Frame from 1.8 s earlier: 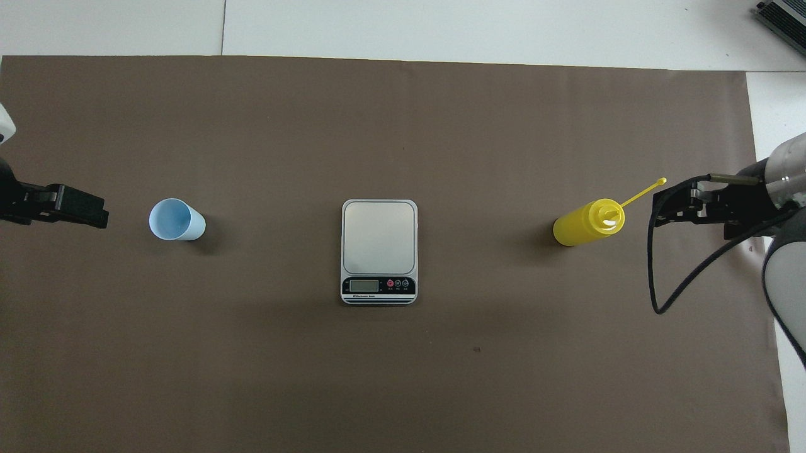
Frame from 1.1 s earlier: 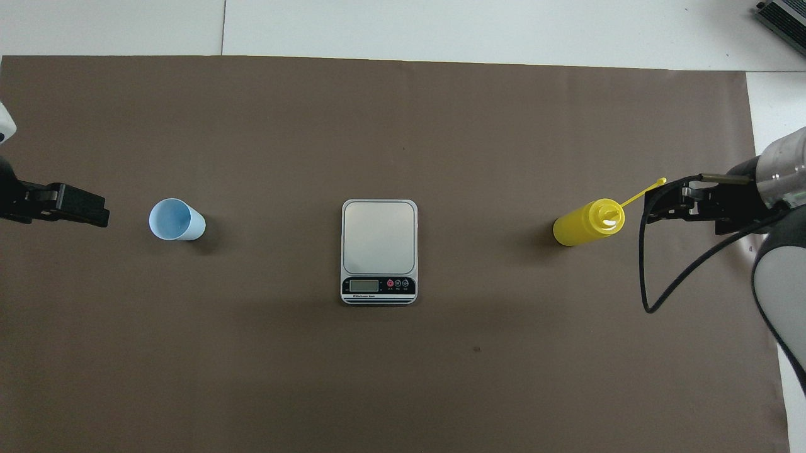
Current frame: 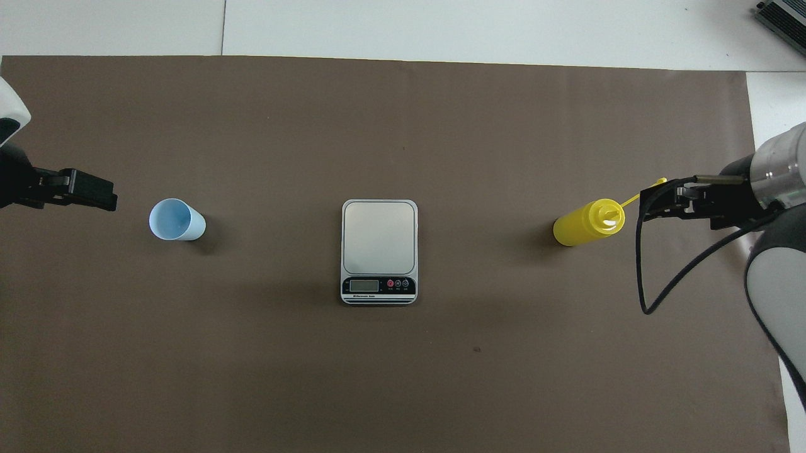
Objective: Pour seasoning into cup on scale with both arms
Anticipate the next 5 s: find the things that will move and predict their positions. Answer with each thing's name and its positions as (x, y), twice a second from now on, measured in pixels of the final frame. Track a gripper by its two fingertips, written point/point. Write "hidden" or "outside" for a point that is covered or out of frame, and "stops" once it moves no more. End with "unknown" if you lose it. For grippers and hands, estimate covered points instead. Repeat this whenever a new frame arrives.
light blue cup: (178, 220) (178, 220) (178, 220) (178, 220) (178, 220) (178, 220) (178, 215) (169, 199) (230, 196) (310, 201) (360, 218)
robot's left gripper: (107, 201)/(38, 200) (132, 195)/(73, 197) (161, 209)/(109, 212) (159, 217)/(110, 222) (176, 216)/(130, 223) (180, 216)/(137, 223) (166, 218)/(157, 220) (145, 202)/(143, 202) (214, 201)/(213, 201) (299, 207)/(298, 208) (345, 223)/(343, 224)

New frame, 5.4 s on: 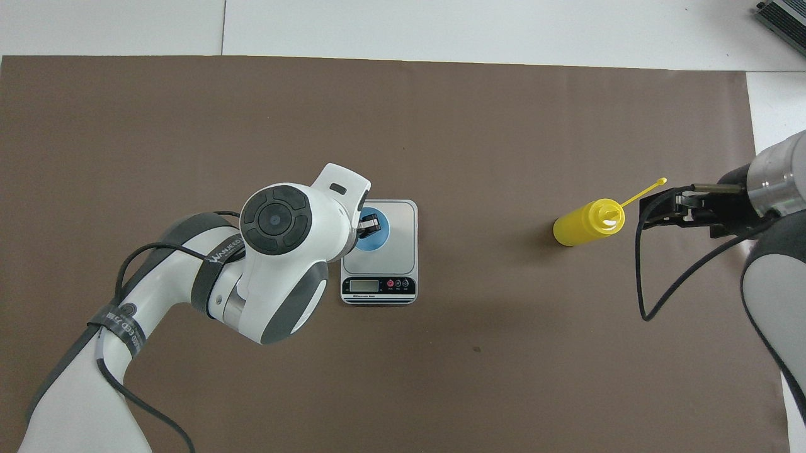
yellow squeeze bottle: (588, 223) (588, 223) (588, 223) (588, 223) (588, 223) (588, 223) (588, 223) (575, 221) (568, 224) (576, 219) (582, 215)
robot's left gripper: (351, 234)/(350, 234) (358, 234)/(353, 236) (356, 217)/(314, 233) (266, 209)/(213, 219) (205, 217)/(149, 218) (153, 213)/(90, 211) (125, 211)/(58, 211) (118, 214)/(49, 215) (108, 218)/(36, 218) (111, 221)/(39, 221) (114, 223)/(43, 223)
robot's right gripper: (712, 228)/(645, 221) (712, 228)/(645, 221) (711, 228)/(644, 221) (698, 217)/(637, 225) (694, 216)/(660, 244) (652, 227)/(634, 262) (617, 224)/(603, 260) (588, 216)/(575, 253) (579, 208)/(565, 245) (585, 207)/(570, 243) (591, 201)/(575, 237)

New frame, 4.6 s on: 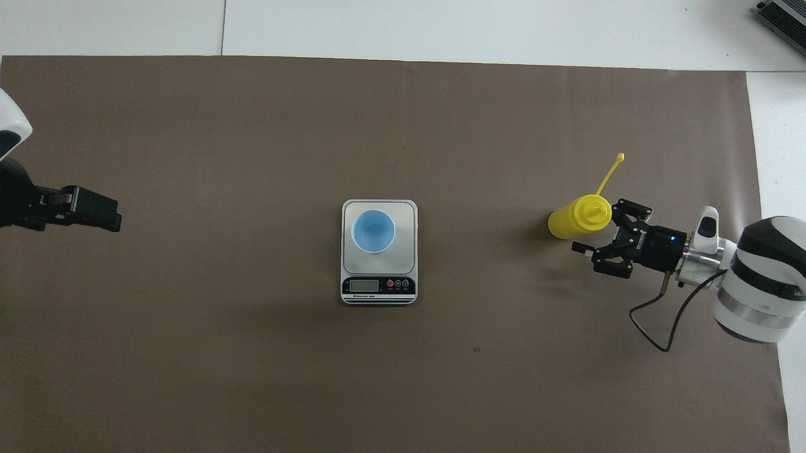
yellow squeeze bottle: (579, 216) (583, 215) (579, 211) (575, 209) (562, 190) (538, 179) (509, 177) (500, 174) (493, 168) (490, 168) (487, 174)
robot's right gripper: (588, 207)/(573, 242) (592, 197)/(575, 234) (583, 189)/(566, 225) (566, 189)/(552, 218) (551, 172)/(540, 192) (535, 164)/(521, 184) (496, 168)/(480, 187) (499, 153)/(488, 177) (491, 150)/(484, 174) (499, 144)/(493, 169) (481, 160)/(478, 185)

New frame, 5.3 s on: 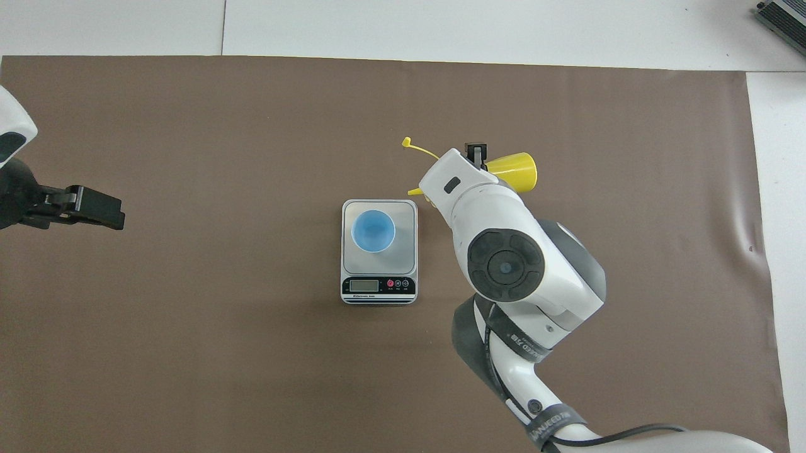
yellow squeeze bottle: (485, 177) (468, 185) (449, 194) (439, 204) (442, 200) (452, 190) (474, 187) (469, 192) (503, 187) (561, 189) (586, 208)
robot's right gripper: (471, 161)/(471, 187) (457, 169)/(463, 193) (440, 177)/(450, 199) (430, 184)/(440, 206) (437, 180)/(445, 201) (445, 169)/(451, 193) (464, 166)/(464, 192) (468, 179)/(464, 206) (493, 171)/(489, 197) (543, 175)/(537, 200) (569, 196)/(563, 219)

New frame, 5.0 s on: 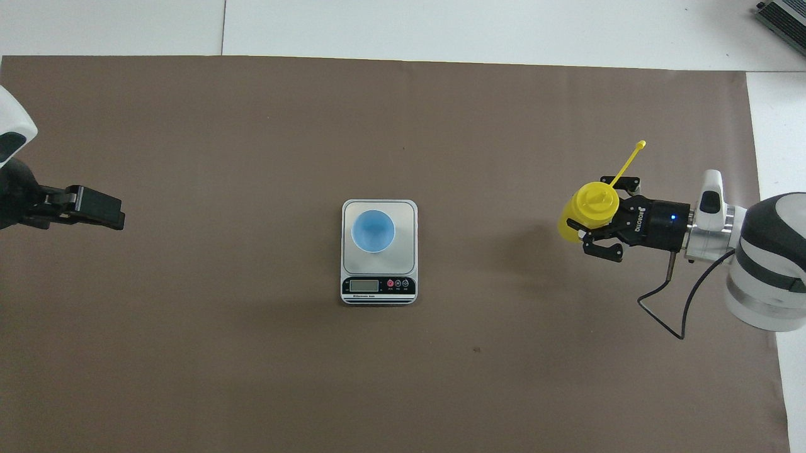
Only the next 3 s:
robot's right gripper: (568, 198)/(561, 221) (564, 207)/(558, 229) (582, 197)/(570, 240) (607, 219)/(601, 264) (660, 213)/(648, 257) (664, 224)/(633, 258) (671, 220)/(617, 242)

